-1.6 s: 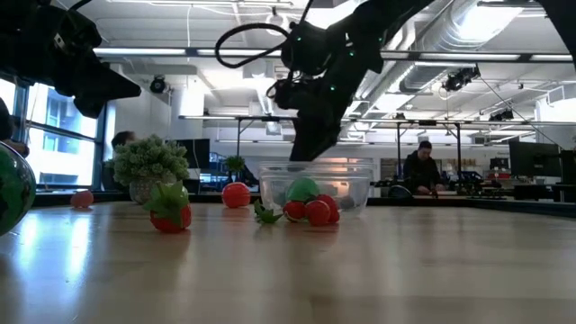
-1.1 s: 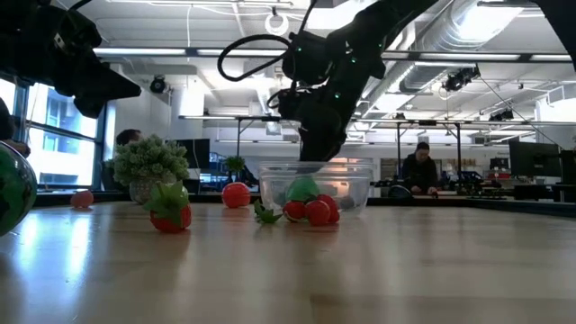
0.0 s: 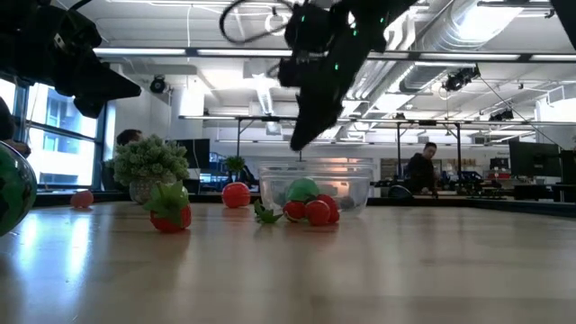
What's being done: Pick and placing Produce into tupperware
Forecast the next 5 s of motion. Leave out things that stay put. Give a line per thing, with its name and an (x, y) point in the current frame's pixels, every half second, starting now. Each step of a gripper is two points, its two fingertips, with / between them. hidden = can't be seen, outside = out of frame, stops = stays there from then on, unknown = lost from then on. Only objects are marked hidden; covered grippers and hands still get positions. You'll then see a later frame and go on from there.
red cherry with stem: (317, 212) (317, 212) (317, 212) (301, 212) (268, 212) stops
robot's right gripper: (294, 148)/(295, 150) (312, 61)/(312, 66) (342, 132)/(338, 135) (325, 193)/(321, 190) (315, 201)/(310, 198) (311, 187)/(308, 183) (340, 204)/(336, 199) (340, 207)/(338, 197) (327, 202)/(323, 196) (322, 205)/(317, 200) (321, 210)/(317, 204)

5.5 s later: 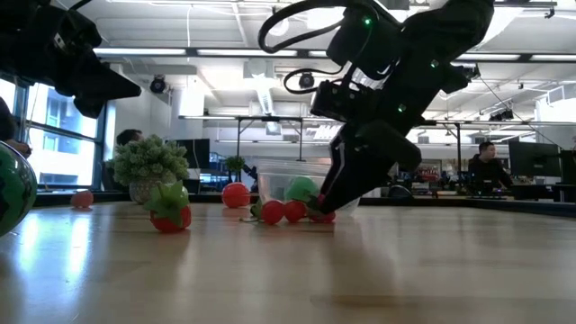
red strawberry with green leaves: (320, 208) (320, 208) (320, 208) (323, 207) (326, 205) (332, 186) (357, 193) (321, 104) (314, 89) (317, 111) (325, 163)
robot's right gripper: (323, 211)/(319, 206) (323, 211)/(320, 207) (323, 210)/(319, 207) (326, 210)/(322, 205) (328, 209)/(324, 203) (334, 191)/(331, 185) (361, 197)/(355, 192) (320, 122)/(320, 119) (296, 48)/(300, 50) (317, 120)/(320, 123) (317, 169)/(320, 170)

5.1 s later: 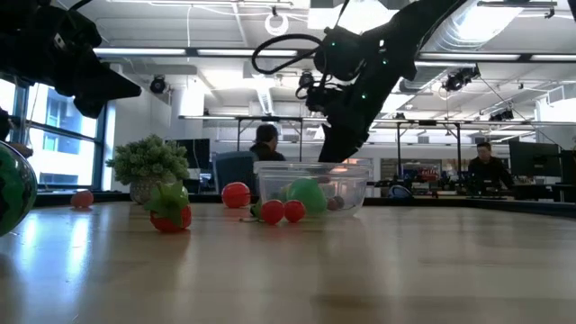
red strawberry with green leaves: (327, 173) (328, 179) (330, 189) (332, 198) (332, 201) (332, 201) (332, 201) hidden hidden hidden hidden
red cherry with leafy stem: (294, 211) (294, 211) (294, 211) (294, 211) (294, 211) (294, 211) (294, 211) (290, 211) (284, 211) stops
robot's right gripper: (317, 173)/(320, 173) (319, 174)/(322, 175) (320, 175)/(322, 176) (320, 173)/(322, 175) (337, 128)/(340, 133) (416, 119)/(414, 124) (392, 176)/(389, 176) (300, 226)/(308, 220) (296, 234)/(309, 229) (284, 237)/(294, 232) (281, 240)/(289, 234)

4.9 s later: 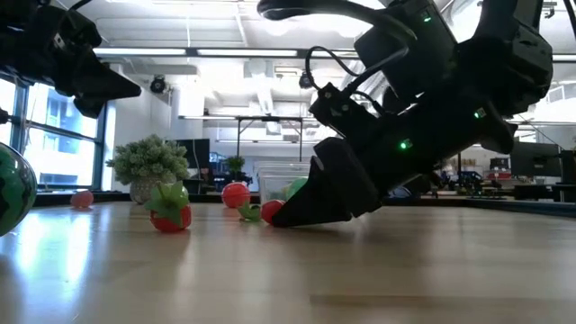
robot's right gripper: (283, 242)/(291, 236) (269, 228)/(277, 224) (255, 213)/(267, 210) (261, 226)/(272, 221) (267, 234)/(276, 231) (271, 237)/(277, 234) (271, 233)/(276, 230) (271, 185)/(275, 184) (279, 24)/(281, 30) (299, 32)/(302, 36) (292, 150)/(295, 151)

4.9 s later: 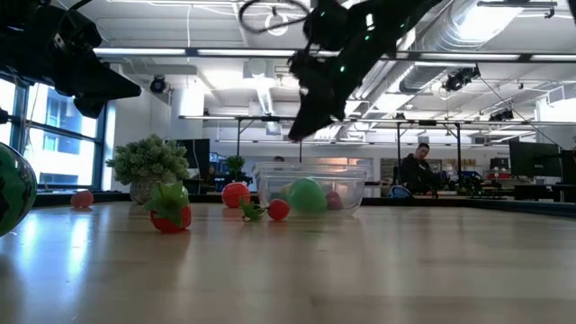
robot's right gripper: (292, 135)/(295, 137) (296, 178)/(298, 179) (294, 180)/(296, 181) (292, 184)/(293, 185) (292, 184)/(294, 185) (304, 153)/(306, 155) (327, 93)/(328, 97) (393, 129)/(390, 136) (333, 193)/(334, 191) (314, 218)/(316, 216) (307, 210)/(309, 209)

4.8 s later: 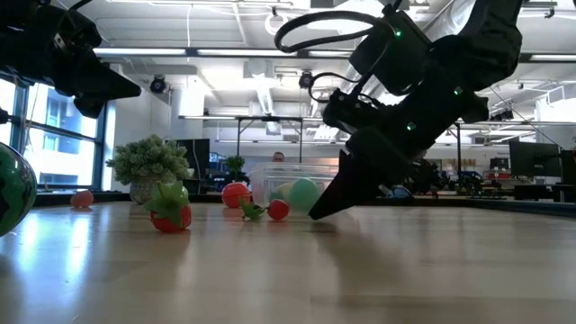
red cherry with leafy stem: (277, 210) (277, 210) (277, 210) (277, 210) (277, 210) (277, 210) (277, 210) (277, 210) (276, 210) (276, 210) (282, 174)
robot's right gripper: (312, 215)/(314, 214) (306, 211)/(308, 210) (309, 213)/(311, 214) (319, 186)/(328, 184) (295, 212)/(303, 211) (272, 212)/(283, 210) (265, 219)/(276, 216) (270, 223)/(278, 221) (271, 225)/(279, 223) (270, 223)/(277, 222) (270, 190)/(276, 190)

